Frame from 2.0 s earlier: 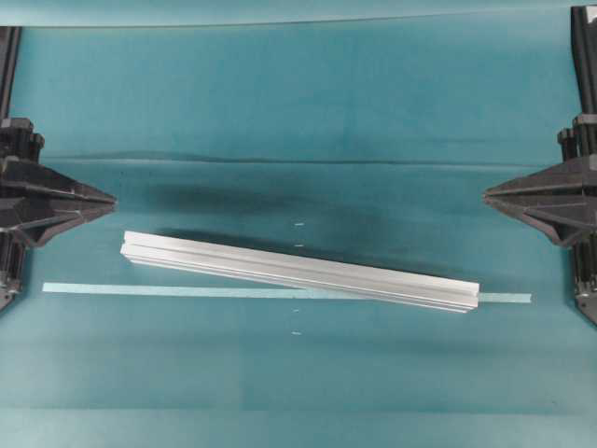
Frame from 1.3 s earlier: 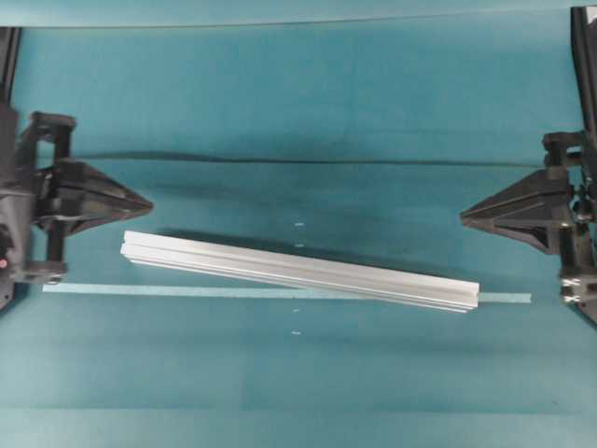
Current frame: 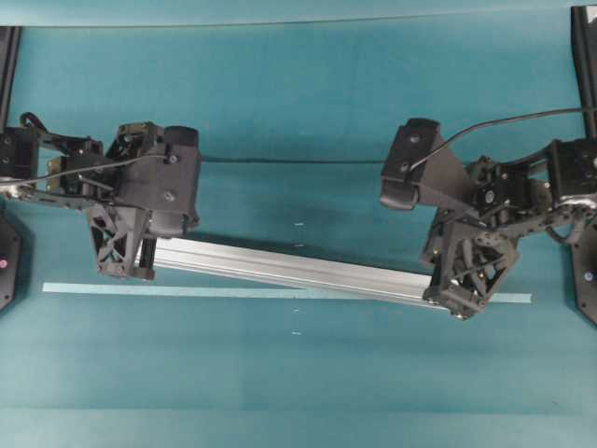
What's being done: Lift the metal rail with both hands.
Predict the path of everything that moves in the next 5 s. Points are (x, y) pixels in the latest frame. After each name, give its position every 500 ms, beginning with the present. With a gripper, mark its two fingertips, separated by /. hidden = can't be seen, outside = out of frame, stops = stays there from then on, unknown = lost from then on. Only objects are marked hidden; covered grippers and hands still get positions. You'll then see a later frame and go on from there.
silver metal rail: (299, 272) (299, 272) (299, 272) (299, 272) (299, 272) (299, 272) (300, 271) (300, 269) (300, 267) (302, 259) (304, 249)
robot's left gripper: (206, 216)/(204, 230) (200, 192)/(187, 258) (197, 196)/(189, 261) (198, 205)/(191, 267) (199, 213)/(191, 274) (199, 224)/(192, 282) (199, 227)/(192, 284) (202, 229)/(195, 285) (201, 244)/(198, 267) (200, 245)/(196, 267) (202, 240)/(198, 263)
robot's right gripper: (421, 264)/(422, 260) (416, 298)/(426, 233) (400, 298)/(410, 235) (401, 307)/(410, 246) (402, 310)/(412, 250) (403, 314)/(413, 256) (403, 316)/(412, 259) (404, 316)/(413, 259) (405, 303)/(410, 273) (405, 301)/(409, 277) (410, 298)/(414, 273)

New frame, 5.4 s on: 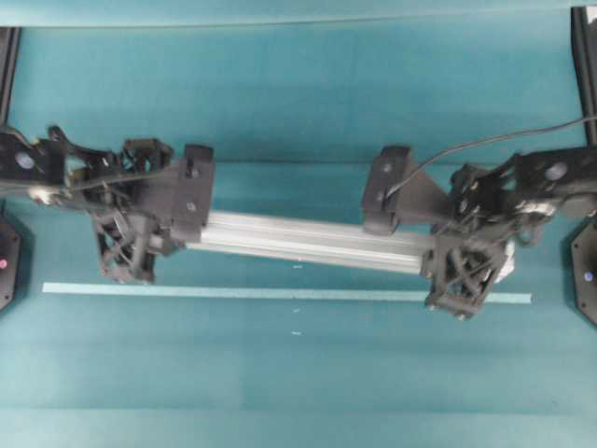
silver metal rail: (306, 241) (309, 209) (312, 185) (309, 171) (307, 158) (305, 148) (306, 166) (305, 213) (301, 237) (299, 257) (298, 266)
robot's left gripper: (196, 214)/(191, 239) (184, 174)/(180, 203) (184, 146)/(180, 179) (175, 145)/(171, 179) (163, 149)/(160, 183) (154, 138)/(152, 173) (165, 151)/(163, 184) (186, 197)/(184, 224) (181, 221)/(182, 246) (183, 237)/(184, 260) (190, 249)/(190, 272)
robot's right gripper: (424, 279)/(429, 252) (448, 259)/(452, 227) (472, 242)/(475, 207) (484, 218)/(488, 181) (487, 189)/(488, 152) (487, 176)/(487, 139) (479, 197)/(480, 162) (448, 244)/(450, 214) (430, 266)/(430, 240) (418, 281)/(417, 256) (417, 293)/(416, 268)

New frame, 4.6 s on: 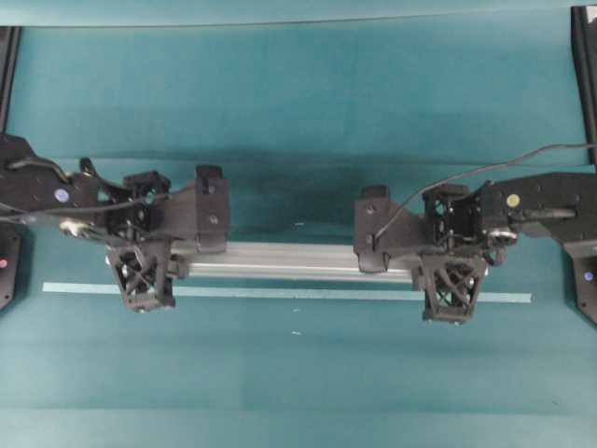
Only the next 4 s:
robot's left gripper: (187, 241)/(187, 264) (189, 250)/(190, 273) (192, 253)/(192, 275) (191, 254)/(192, 276) (196, 255)/(196, 277) (198, 257)/(199, 278) (201, 237)/(202, 293) (184, 227)/(185, 287) (157, 206)/(151, 274)
robot's right gripper: (418, 287)/(417, 262) (415, 293)/(415, 269) (414, 295)/(413, 270) (412, 295)/(411, 271) (410, 296)/(409, 272) (413, 305)/(412, 265) (411, 314)/(410, 260) (395, 286)/(400, 230) (412, 259)/(417, 197)

